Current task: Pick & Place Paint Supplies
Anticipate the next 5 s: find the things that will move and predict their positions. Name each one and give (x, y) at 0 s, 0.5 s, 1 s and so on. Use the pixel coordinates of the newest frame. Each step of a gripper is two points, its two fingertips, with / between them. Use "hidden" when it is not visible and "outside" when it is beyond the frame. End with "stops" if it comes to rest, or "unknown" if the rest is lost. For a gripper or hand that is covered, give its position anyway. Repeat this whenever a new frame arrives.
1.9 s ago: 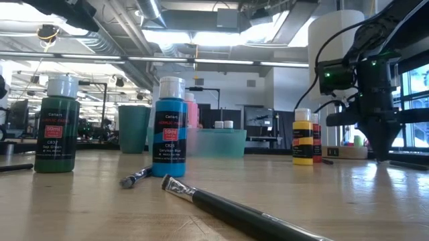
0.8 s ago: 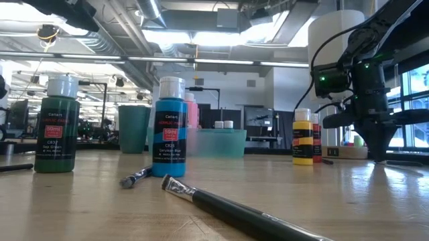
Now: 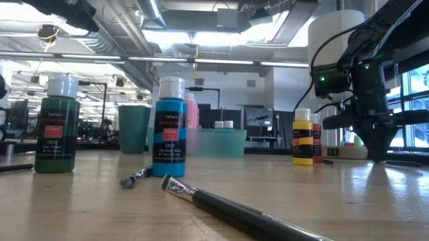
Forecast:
black paintbrush: (398, 163) (400, 164) (402, 164) (386, 155) (347, 133) (308, 110) (265, 68) (230, 43) (197, 23) (171, 7) (171, 10)
red paint bottle: (314, 139) (314, 139) (314, 139) (312, 139) (309, 139) (305, 139) (281, 150) (273, 152) (268, 152) (264, 152) (261, 151)
robot's left gripper: (98, 31)/(78, 19) (98, 31)/(79, 19) (97, 36)/(78, 25) (97, 38)/(77, 28) (95, 27)/(74, 14) outside outside outside outside outside outside
robot's right gripper: (379, 164)/(381, 164) (377, 165)/(380, 165) (378, 165)/(379, 165) (376, 163)/(376, 163) (334, 140)/(334, 140) (295, 95)/(295, 95) (262, 53)/(262, 53) outside outside outside outside

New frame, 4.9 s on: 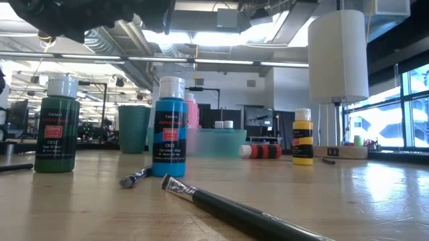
black paintbrush: (171, 9) (172, 15) (172, 23) (169, 23) (172, 28) (168, 34) (161, 40) (150, 54) (137, 76) (133, 86) hidden
robot's left gripper: outside outside outside outside outside (191, 12)/(190, 12) (177, 23)/(177, 22) (157, 43)/(158, 43) (142, 66)/(142, 66) (145, 81)/(145, 81) (145, 94)/(146, 94)
robot's right gripper: outside outside outside outside outside outside outside outside/(192, 7) (178, 2)/(186, 14) stops

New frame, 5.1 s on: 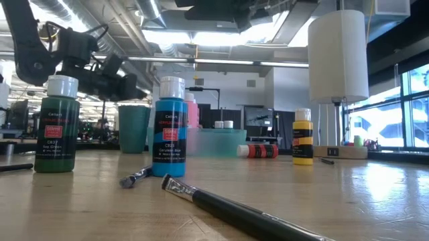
red paint bottle: (259, 151) (259, 151) (259, 151) (259, 151) (259, 151) (259, 151) (259, 151) (259, 151) (261, 151) (259, 151) (248, 134)
robot's left gripper: (144, 96)/(145, 96) (147, 87)/(148, 87) (149, 80)/(150, 80) (150, 78)/(151, 78) (151, 50)/(151, 49) (152, 48)/(152, 48) (153, 51)/(153, 50) stops
robot's right gripper: (179, 4)/(187, 16) (182, 11)/(189, 22) (187, 24)/(194, 34) (185, 21)/(193, 38) (253, 80)/(252, 81) (268, 94)/(271, 102) (272, 119)/(272, 122) (270, 144)/(268, 143) (263, 155)/(265, 153) stops

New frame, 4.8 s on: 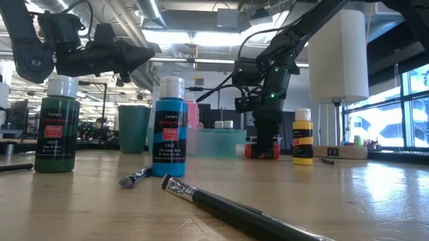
red paint bottle: (259, 151) (231, 109) (203, 68) (181, 30) (167, 2) (168, 4) (169, 5) (169, 3) stops
robot's left gripper: (153, 53)/(153, 52) (153, 53)/(153, 52) (153, 53)/(153, 52) (148, 19)/(147, 19) (148, 12)/(143, 10) outside outside outside outside outside outside
robot's right gripper: (259, 154)/(259, 153) (266, 153)/(266, 153) (230, 98)/(230, 99) (164, 3)/(166, 7) outside outside/(165, 1) (164, 1)/(166, 4) (165, 1)/(167, 5) outside stops

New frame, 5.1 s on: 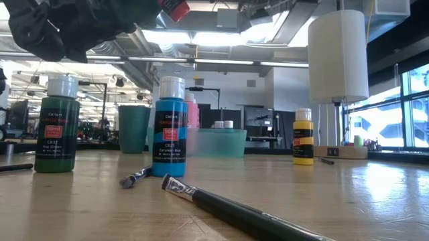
red paint bottle: (169, 1) (170, 1) (171, 1) (173, 6) (176, 10) (178, 14) (176, 16) (176, 18) (180, 28) (186, 44) (190, 51)
robot's left gripper: outside outside outside outside (173, 2)/outside (174, 6)/(169, 4) (173, 5)/(167, 3) (178, 18)/(174, 17) (178, 18)/(174, 18) (190, 42)/(188, 42) (190, 48)/(189, 49)
robot's right gripper: outside outside outside/(168, 2) (166, 0)/(171, 6) (170, 3)/(177, 6) (180, 14)/(187, 15) (201, 17)/(209, 14) outside outside outside/(184, 7) (178, 16)/(194, 22)

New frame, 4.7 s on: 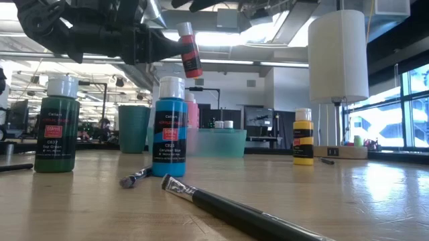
red paint bottle: (190, 51) (190, 51) (190, 52) (189, 52) (189, 53) (189, 54) (203, 59) (217, 64) (241, 65) (272, 64) (267, 59)
robot's left gripper: (190, 47)/(189, 48) (190, 47)/(189, 48) (189, 47)/(188, 48) (189, 48)/(188, 49) (189, 49)/(188, 50) (189, 49)/(188, 51) (189, 48)/(188, 49) (189, 49)/(188, 53) (180, 62)/(184, 69) (171, 84)/(173, 93) (154, 59)/(158, 70)
robot's right gripper: (176, 6)/(192, 10) (182, 23)/(197, 28) (179, 28)/(194, 34) (177, 40)/(188, 43) (176, 37)/(186, 40) (179, 36)/(185, 37) (180, 36)/(185, 37) (185, 39)/(191, 40) (238, 62)/(243, 59) (261, 62)/(265, 56) (261, 68)/(264, 61)

